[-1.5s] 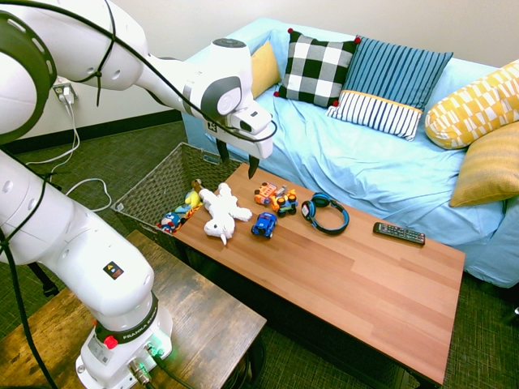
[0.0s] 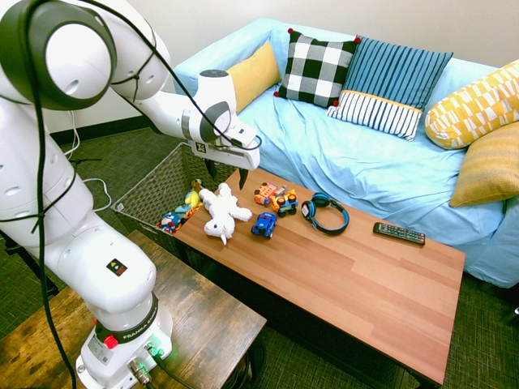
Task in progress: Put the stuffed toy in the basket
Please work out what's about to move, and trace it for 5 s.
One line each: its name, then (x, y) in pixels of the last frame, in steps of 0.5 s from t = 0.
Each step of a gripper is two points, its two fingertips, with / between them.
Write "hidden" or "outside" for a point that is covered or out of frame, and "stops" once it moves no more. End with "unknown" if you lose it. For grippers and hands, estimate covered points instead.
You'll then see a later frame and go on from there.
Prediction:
white stuffed unicorn: (222, 211) (222, 211) (222, 211) (222, 211) (226, 211) (226, 211) (227, 211) (229, 209) (229, 204) (215, 190) (201, 181)
gripper: (242, 187)/(219, 181) (234, 188)/(211, 184) (226, 205)/(204, 203) (233, 213)/(211, 211) (240, 217)/(219, 215) (237, 220)/(215, 217) (239, 221)/(218, 218) (236, 219)/(221, 216) (232, 212)/(227, 212) (219, 196)/(215, 195) (202, 186)/(197, 186)

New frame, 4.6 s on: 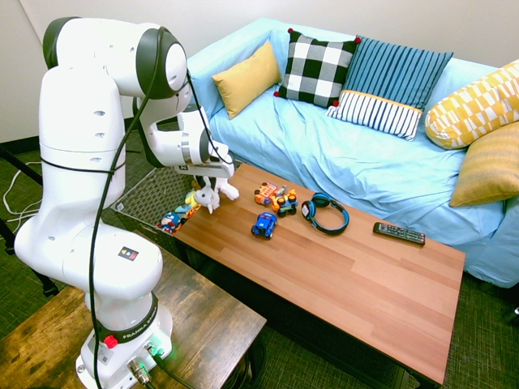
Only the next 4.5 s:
white stuffed unicorn: (212, 187) (199, 180) (192, 178) (189, 178) (188, 178) (186, 188) (181, 221) (180, 230) stops
gripper: (213, 192)/(209, 192) (200, 186)/(196, 186) (193, 182)/(189, 182) (189, 181)/(185, 182) (189, 181)/(185, 182) (190, 181)/(183, 182) (195, 180)/(180, 182) (209, 175)/(189, 176) (235, 173)/(214, 170) (239, 170)/(218, 165)

